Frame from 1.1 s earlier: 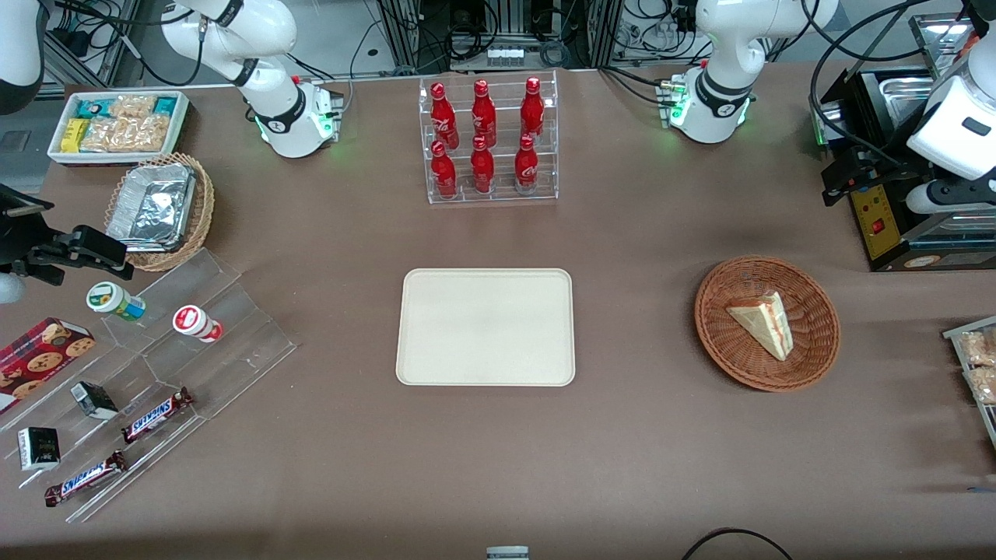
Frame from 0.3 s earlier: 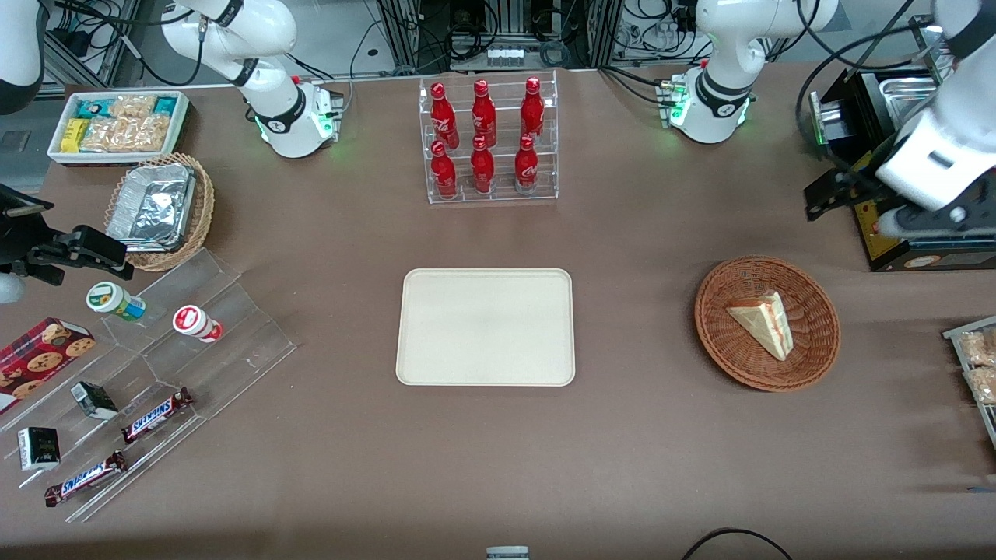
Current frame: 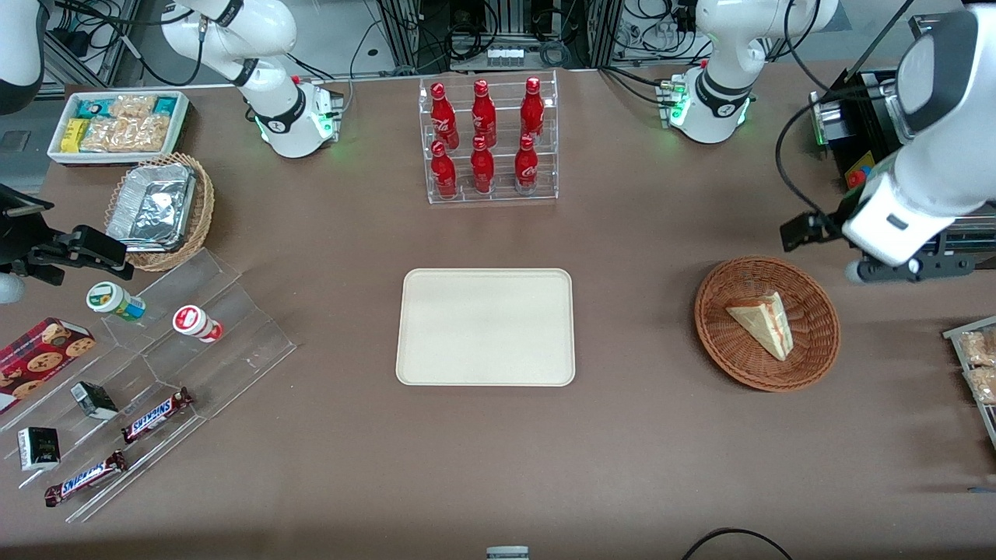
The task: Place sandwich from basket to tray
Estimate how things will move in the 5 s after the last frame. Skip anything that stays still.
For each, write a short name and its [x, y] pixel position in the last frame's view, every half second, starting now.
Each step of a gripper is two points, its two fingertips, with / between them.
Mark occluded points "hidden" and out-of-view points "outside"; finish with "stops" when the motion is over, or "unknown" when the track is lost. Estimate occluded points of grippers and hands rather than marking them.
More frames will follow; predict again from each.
triangular sandwich: [764, 324] [764, 324] [764, 324] [764, 324] [764, 324] [764, 324] [757, 321] [675, 318] [577, 321] [546, 323] [540, 325]
gripper: [788, 246]/[848, 241] [776, 290]/[822, 269] [757, 319]/[790, 292] [770, 317]/[799, 288] [761, 323]/[789, 295] [752, 322]/[772, 304] [752, 312]/[762, 304] [664, 295]/[675, 291] [571, 299]/[581, 299] [542, 305]/[550, 305] [538, 309]/[547, 309]

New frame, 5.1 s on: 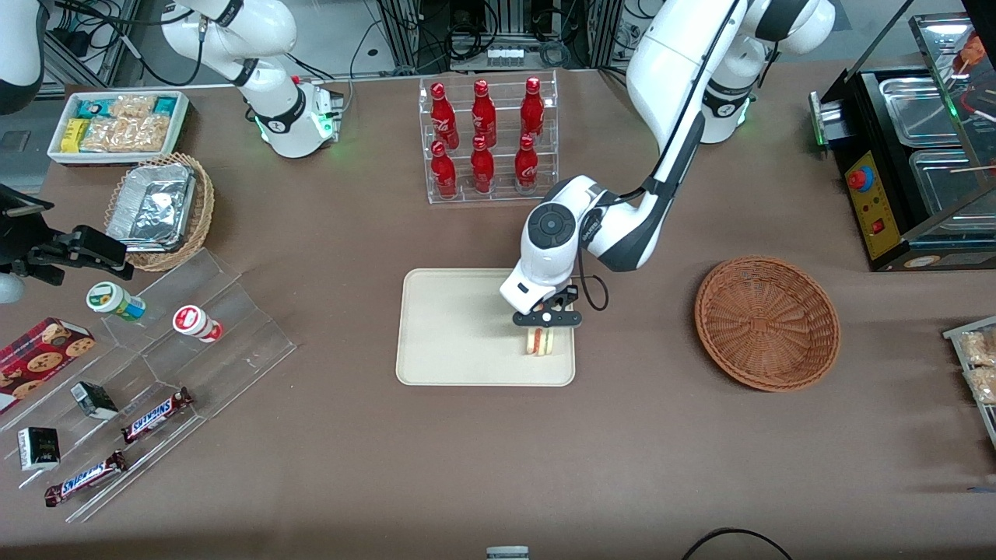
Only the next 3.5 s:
gripper: [538, 309]/[547, 309] [532, 312]/[549, 311] [528, 310]/[571, 307] [635, 306]/[686, 292] [749, 291]/[805, 281] [805, 247]/[866, 241] [845, 210]/[910, 203] [838, 197]/[904, 193]

